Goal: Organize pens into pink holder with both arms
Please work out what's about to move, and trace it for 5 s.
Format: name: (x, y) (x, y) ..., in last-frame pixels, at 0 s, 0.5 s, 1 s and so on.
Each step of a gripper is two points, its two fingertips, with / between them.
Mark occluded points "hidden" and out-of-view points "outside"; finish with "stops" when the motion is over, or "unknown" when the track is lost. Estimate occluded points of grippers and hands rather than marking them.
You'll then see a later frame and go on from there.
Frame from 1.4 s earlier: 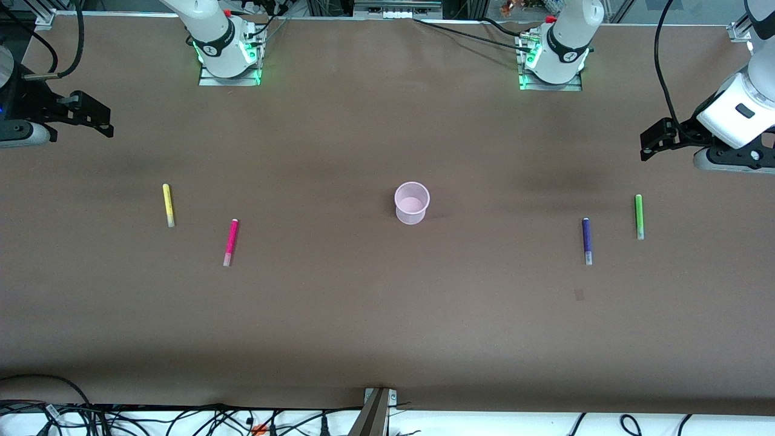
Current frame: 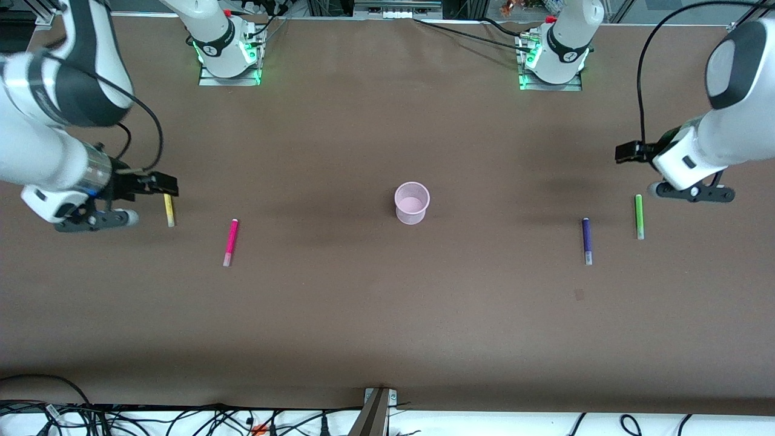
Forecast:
pink pen: (231, 242) (231, 242) (231, 242) (230, 242) (234, 242) (262, 235) (332, 216) (394, 197) (403, 198) (411, 200) (417, 200)
purple pen: (587, 241) (587, 241) (587, 241) (587, 241) (587, 241) (587, 241) (586, 241) (583, 239) (581, 237) (580, 234) (572, 228)
robot's left gripper: (619, 158)/(661, 162) (598, 200)/(633, 207) (577, 217)/(609, 225) (573, 216)/(604, 224) (578, 219)/(598, 224) (579, 221)/(595, 225) (580, 224)/(591, 226) (582, 225)/(588, 226) (583, 222)/(589, 223) (581, 216)/(587, 217) (566, 207)/(571, 206)
robot's right gripper: (135, 196)/(174, 192) (193, 224)/(226, 226) (211, 219)/(239, 222) (223, 221)/(239, 223) (231, 223)/(237, 223) (260, 212)/(265, 213) (348, 189)/(351, 194) (421, 165)/(423, 170) (434, 162)/(436, 168) (431, 169)/(433, 174) (422, 183)/(429, 201)

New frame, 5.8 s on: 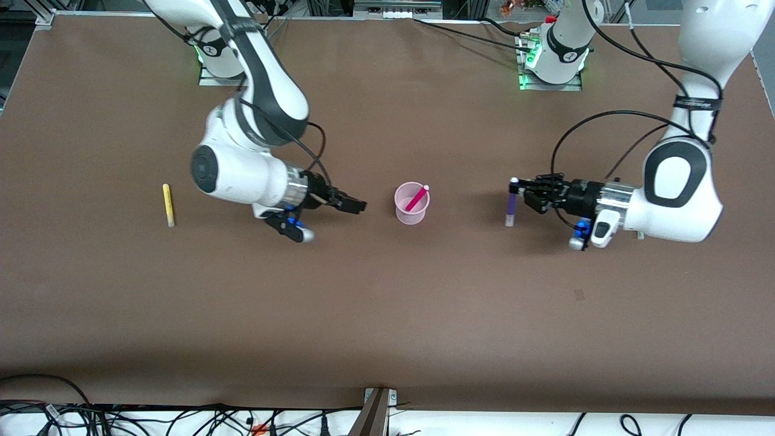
purple pen: (511, 202) (443, 188) (403, 182) (420, 185) (414, 196) (411, 200) stops
robot's left gripper: (510, 187)/(513, 183) (443, 174)/(445, 168) (397, 173)/(400, 167) (409, 176)/(412, 171) (403, 185)/(407, 178) (401, 205)/(413, 176) (449, 208)/(474, 183) (518, 221)/(553, 207) (586, 194)/(633, 198) (635, 150)/(686, 154) (640, 155)/(687, 157)
robot's right gripper: (339, 193)/(365, 206) (240, 173)/(277, 177) (129, 151)/(171, 149) (90, 131)/(135, 128) (65, 131)/(111, 129) (68, 122)/(118, 120) (57, 111)/(109, 114) (69, 109)/(119, 110) (68, 110)/(118, 111) (72, 113)/(122, 114) (72, 115)/(122, 116)

